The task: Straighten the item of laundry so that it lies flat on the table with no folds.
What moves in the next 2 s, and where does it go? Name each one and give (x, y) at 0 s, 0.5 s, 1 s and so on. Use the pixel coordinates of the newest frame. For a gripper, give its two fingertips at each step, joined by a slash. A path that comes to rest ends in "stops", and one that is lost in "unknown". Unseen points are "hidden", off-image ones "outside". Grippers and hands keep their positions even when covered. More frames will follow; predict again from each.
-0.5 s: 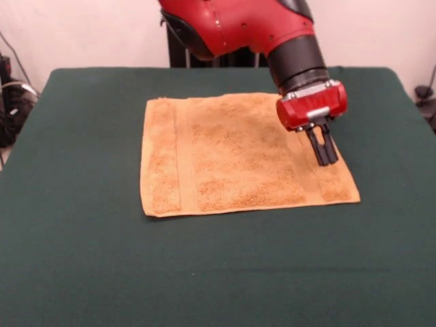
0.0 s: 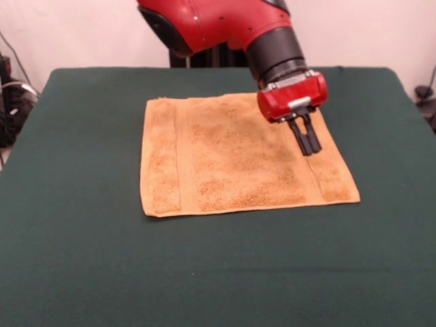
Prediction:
gripper: (324, 153)/(324, 153) (307, 147)/(307, 147) (295, 142)/(295, 142) (252, 140)/(252, 140) (224, 128)/(224, 128)

